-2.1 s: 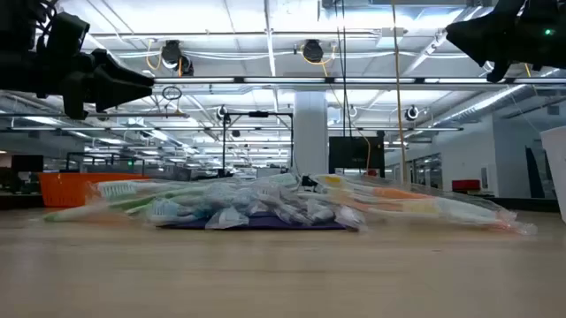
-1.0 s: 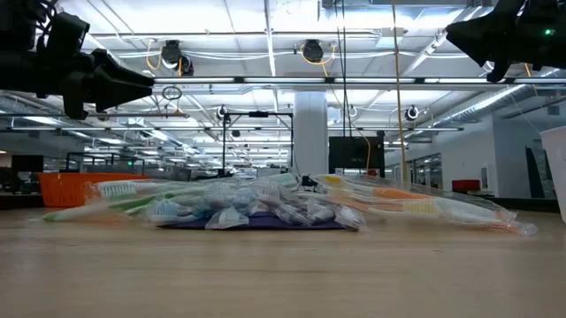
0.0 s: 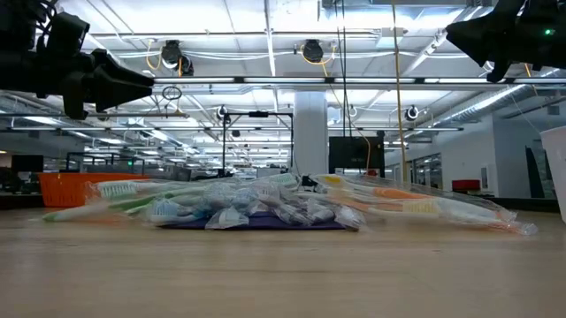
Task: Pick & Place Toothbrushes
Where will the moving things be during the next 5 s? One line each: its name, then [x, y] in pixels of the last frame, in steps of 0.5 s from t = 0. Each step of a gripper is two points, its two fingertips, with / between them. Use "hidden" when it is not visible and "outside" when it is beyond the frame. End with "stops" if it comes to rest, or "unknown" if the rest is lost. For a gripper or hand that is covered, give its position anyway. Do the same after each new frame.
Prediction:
wrapped orange toothbrush with yellow bristles: [414, 198] [414, 198] [414, 198] [414, 198] [414, 198] [414, 198] [414, 198] [414, 198] [414, 198] [417, 198] [399, 175]
wrapped orange and white toothbrush: [444, 215] [444, 215] [444, 215] [444, 215] [444, 215] [444, 215] [444, 215] [444, 215] [444, 215] [447, 215] [458, 215]
robot's left gripper: [153, 82]/[152, 91] [153, 82]/[152, 91] [153, 82]/[152, 91] [153, 80]/[152, 91] [153, 71]/[152, 63] stops
robot's right gripper: [444, 36]/[445, 41] [444, 36]/[445, 41] [444, 36]/[445, 41] [424, 45]/[422, 52] [386, 99]/[384, 106] [383, 147]/[382, 153] [400, 181]/[399, 189] [398, 169]/[394, 180] [400, 180]/[397, 188] [403, 195]/[400, 200] [385, 177]/[384, 179]

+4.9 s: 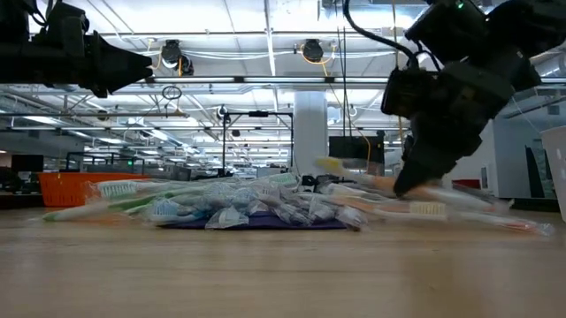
wrapped orange toothbrush with yellow bristles: [413, 187] [341, 126] [293, 53] [293, 49] [293, 49] [293, 49] [289, 49] [227, 69] [149, 103] [134, 140] [134, 148]
robot's left gripper: [153, 71]/[152, 62] [155, 73]/[152, 60] [175, 58]/[170, 39] [241, 48]/[241, 29] [278, 35]/[277, 15] [289, 20]/[288, 10] [286, 21]/[286, 20] [219, 59]/[219, 59] [162, 94]/[162, 94] [151, 130]/[151, 130] [149, 141]/[150, 143]
robot's right gripper: [395, 188]/[395, 189] [334, 130]/[334, 131] [290, 55]/[290, 56] [289, 50]/[289, 51] [289, 48]/[289, 49] [289, 47]/[289, 48] [289, 48]/[291, 54] [292, 69]/[295, 76] stops

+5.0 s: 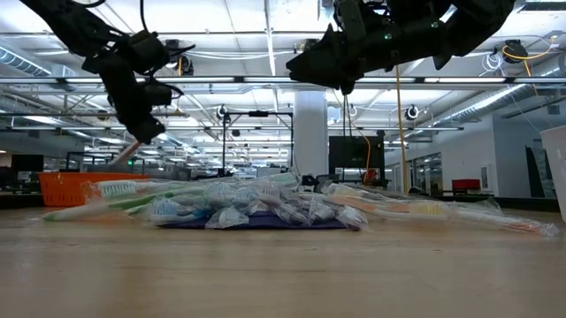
wrapped orange and white toothbrush: [414, 203] [414, 203] [414, 203] [414, 203] [414, 203] [414, 203] [415, 204] [398, 188] [368, 161] [306, 87] [286, 47]
robot's left gripper: [149, 141]/[150, 143] [147, 136]/[155, 144] [177, 116]/[184, 115] [196, 98]/[198, 91] [199, 85]/[198, 76] [198, 82]/[197, 73] [200, 78]/[199, 69] [202, 76]/[201, 67] [203, 74]/[202, 64] [218, 59]/[218, 48] [258, 33]/[259, 19]
robot's right gripper: [292, 68]/[295, 76] [292, 69]/[295, 76] [306, 106]/[309, 112] [343, 145]/[341, 148] [390, 182]/[387, 181] [398, 186]/[395, 185] [415, 204]/[411, 202] [419, 207]/[418, 207] [376, 169]/[376, 169] [306, 93]/[306, 93] [285, 49]/[286, 49]

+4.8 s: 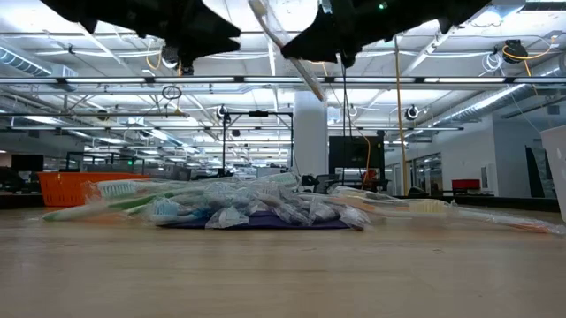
wrapped orange and white toothbrush: [287, 48] [286, 47] [286, 45] [263, 60] [202, 95] [153, 127] [141, 143] [135, 157] hidden hidden hidden
robot's left gripper: [242, 44]/[242, 32] [271, 25]/[272, 11] [273, 18]/[273, 17] [264, 32]/[264, 32] [193, 84]/[193, 85] [156, 121]/[156, 121] [141, 144]/[141, 144] [140, 157]/[140, 157] [138, 152]/[144, 160] [154, 136]/[163, 138] [189, 120]/[194, 114]
robot's right gripper: [287, 54]/[288, 55] [285, 48]/[286, 49] [285, 47]/[286, 49] [294, 74]/[301, 76] [297, 80]/[303, 82] [297, 80]/[303, 82] [297, 80]/[303, 82] [297, 80]/[303, 82] [297, 80]/[303, 82] [300, 87]/[306, 89] [349, 136]/[350, 140]

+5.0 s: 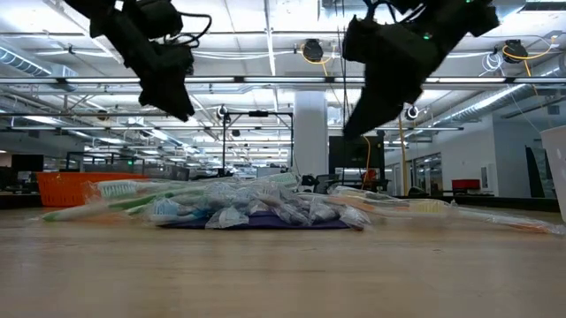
wrapped orange and white toothbrush: [469, 215] [466, 215] [464, 215] [450, 202] [394, 136] [337, 71] [321, 49] [320, 48] [320, 49] [318, 52] [310, 58]
robot's left gripper: [189, 120]/[194, 114] [212, 111]/[215, 103] [216, 112]/[217, 103] [217, 110]/[218, 101] [219, 107]/[221, 98] [244, 60]/[245, 46] [275, 35]/[277, 19] [293, 33]/[295, 16] [296, 28]/[298, 10] [299, 21]/[299, 17] [299, 23]/[299, 23]
robot's right gripper: [349, 136]/[350, 140] [405, 180]/[405, 183] [400, 195]/[400, 197] [399, 212]/[399, 212] [381, 177]/[381, 177] [323, 62]/[323, 62] [315, 38]/[315, 38] [315, 36]/[315, 36] [313, 40]/[313, 40] [312, 40]/[312, 40] [314, 46]/[315, 47]

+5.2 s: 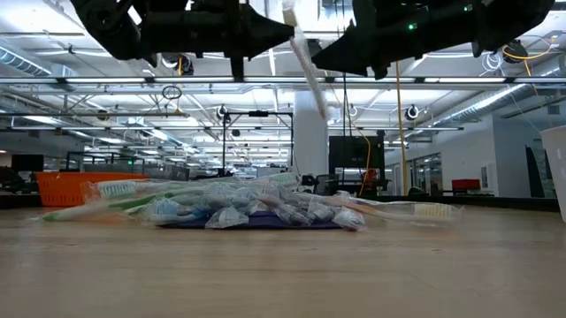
wrapped orange and white toothbrush: [305, 61] [219, 98] [164, 113] [139, 129] [139, 148] [140, 148] hidden hidden hidden hidden hidden
robot's left gripper: [292, 32]/[292, 31] [223, 69]/[223, 69] [175, 92]/[175, 92] [154, 113]/[154, 113] [151, 141]/[151, 141] [149, 142]/[153, 146] [152, 137]/[161, 145] [182, 113]/[190, 113] [202, 110]/[206, 103] [210, 113]/[213, 105] [211, 112]/[214, 104]
robot's right gripper: [316, 60]/[320, 63] [315, 64]/[322, 69] [316, 65]/[322, 70] [316, 68]/[322, 72] [317, 69]/[322, 73] [317, 69]/[322, 73] [317, 69]/[322, 73] [322, 90]/[325, 95] [368, 157]/[367, 162] [386, 204]/[384, 207] [385, 222]/[384, 223]

